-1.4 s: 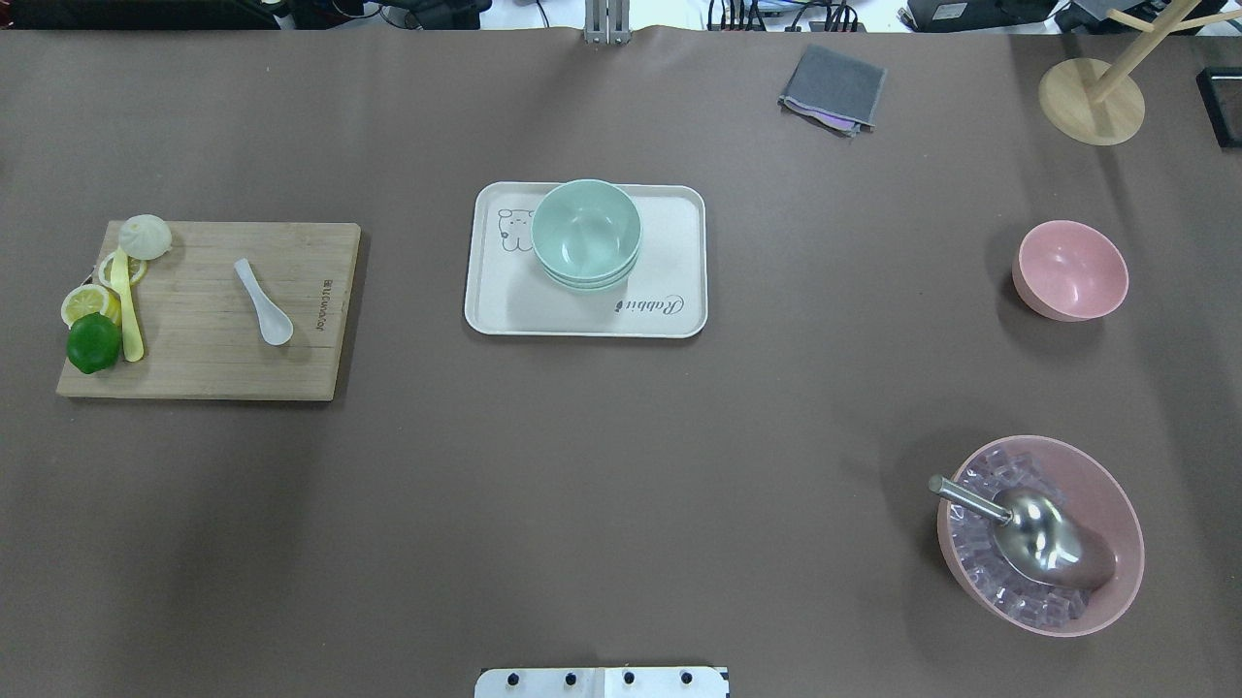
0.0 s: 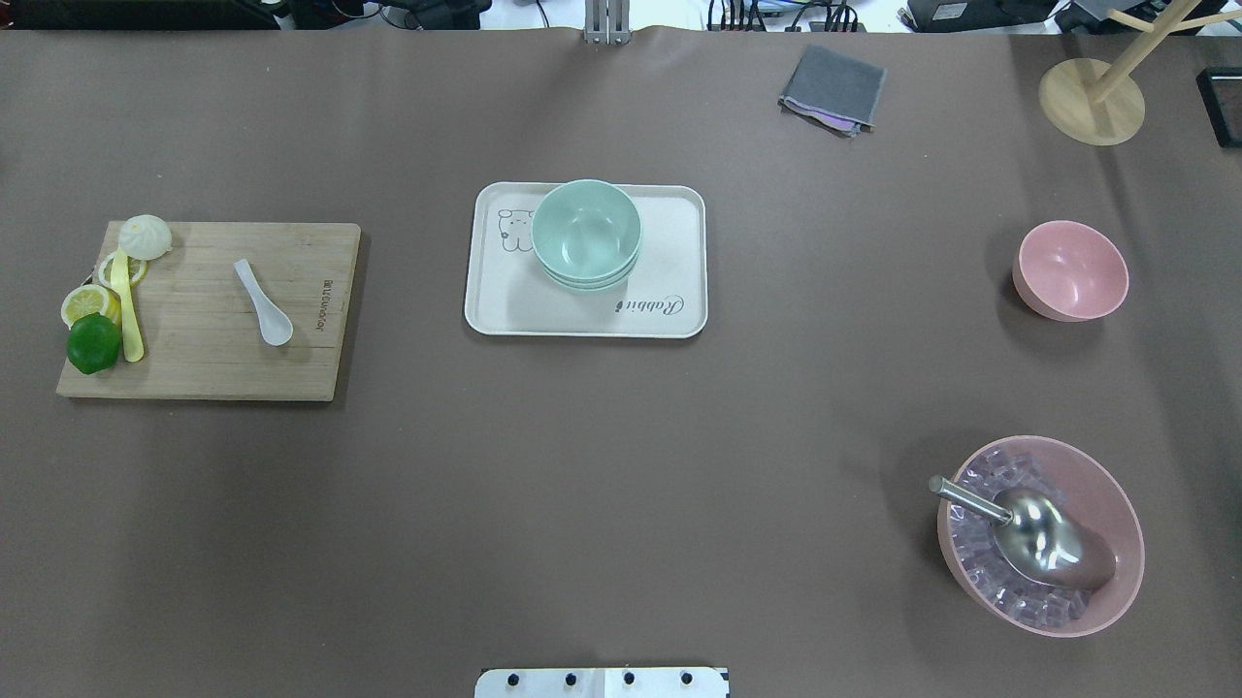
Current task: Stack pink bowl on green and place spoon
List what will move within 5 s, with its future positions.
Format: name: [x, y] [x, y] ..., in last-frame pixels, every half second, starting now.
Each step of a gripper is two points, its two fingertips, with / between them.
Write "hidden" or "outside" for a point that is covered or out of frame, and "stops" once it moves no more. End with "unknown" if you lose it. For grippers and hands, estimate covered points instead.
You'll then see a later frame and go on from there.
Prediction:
small pink bowl: [1071, 269] [1071, 269] [1071, 269] [1071, 269] [1071, 269] [1070, 276] [1040, 255] [941, 212] [757, 182] [602, 167] [571, 203]
robot's right gripper: outside outside [1192, 289]/outside [1131, 257]/[1184, 255] [1109, 266]/[1154, 264] [1108, 278]/[1125, 276] [1100, 261]/[1102, 260] [979, 200]/[981, 199] [802, 179]/[805, 179] [661, 172]/[664, 172] [624, 206]/[628, 206]

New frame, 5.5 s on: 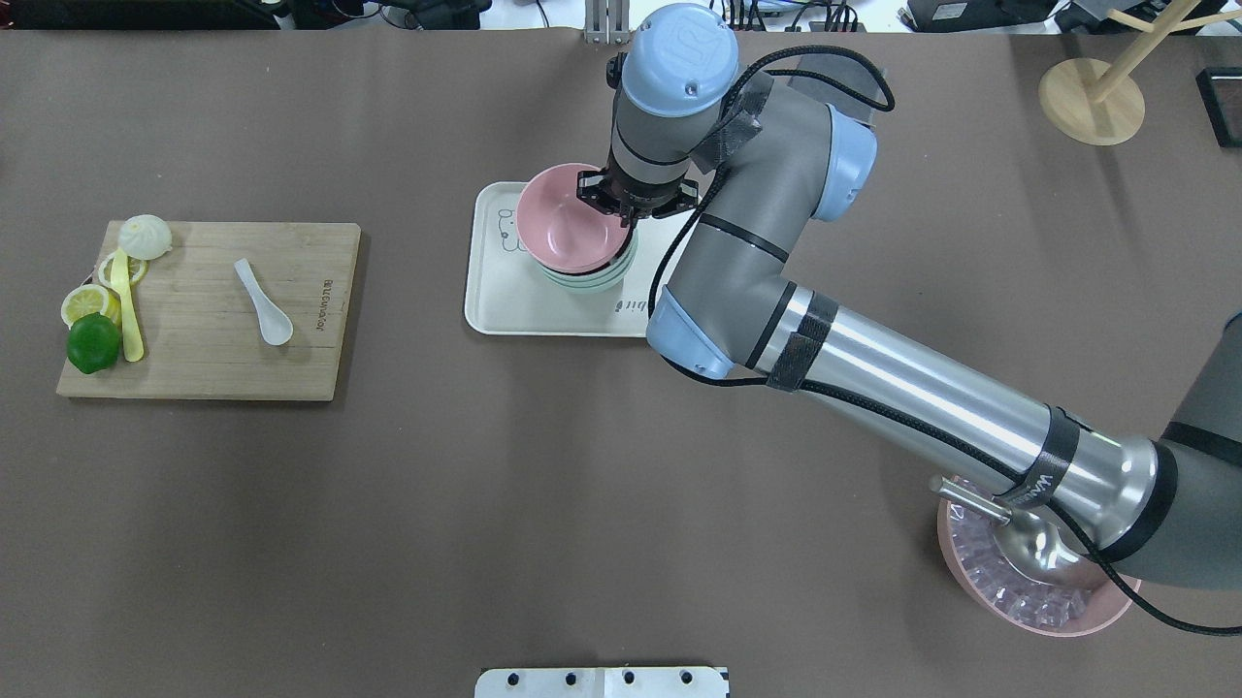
small pink bowl: [574, 217] [579, 221] [580, 224] [584, 223] [607, 215] stops
stack of green bowls: [586, 235] [586, 235] [586, 235] [586, 236] [608, 230] stops
robot's left gripper: outside outside outside outside outside outside/[42, 187] [108, 228]/[183, 210] [191, 279]/[261, 254] [213, 296]/[277, 274] [237, 298]/[271, 286] [244, 297]/[266, 289]
robot's right gripper: [626, 218]/[630, 218] [633, 223]/[636, 223] [634, 227]/[638, 227] [631, 212]/[672, 216] [731, 180]/[803, 175] [829, 126]/[902, 118] [1017, 116]/[1091, 108] [1211, 179]/outside outside outside outside

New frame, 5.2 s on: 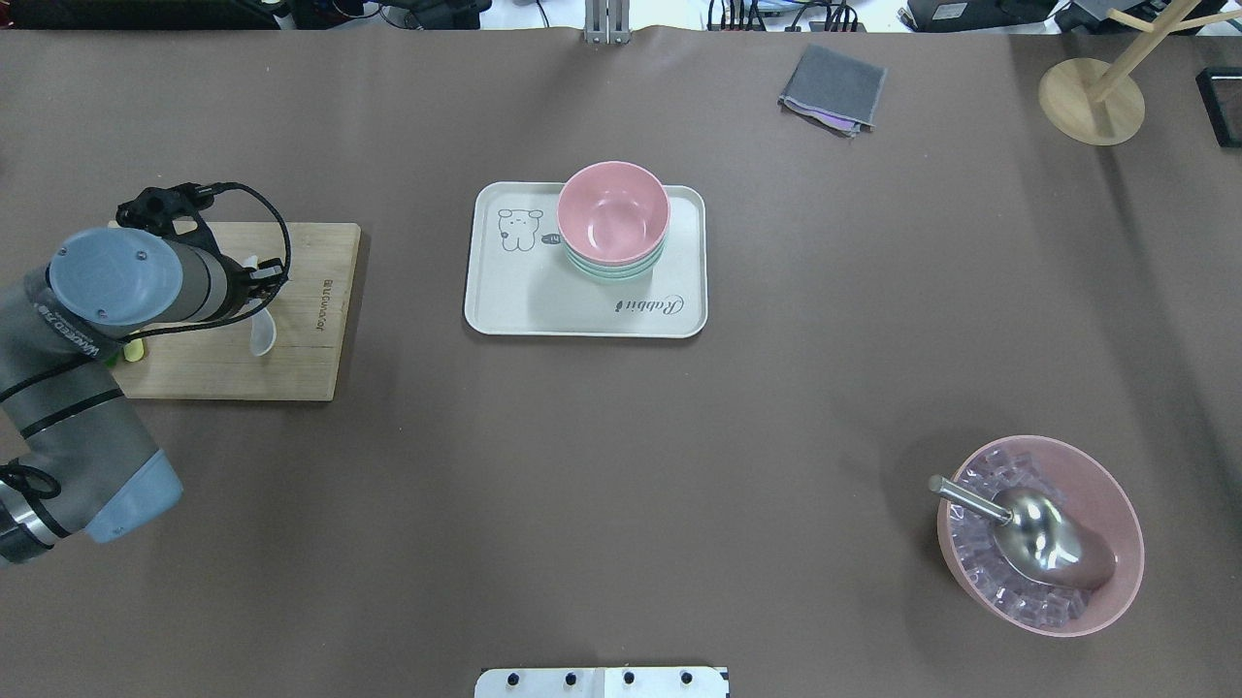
white ceramic spoon: [258, 314] [292, 295] [380, 256] [497, 207] [561, 198] [593, 214] stops
robot's left gripper: [247, 295]/[266, 289] [275, 281]/[287, 277] [363, 226]/[375, 222] [481, 169]/[493, 162] [552, 181]/[563, 175] [578, 196]/[589, 190] [577, 200]/[600, 188] [550, 206]/[621, 184] [381, 197]/[461, 203] [117, 176]/[198, 208] outside

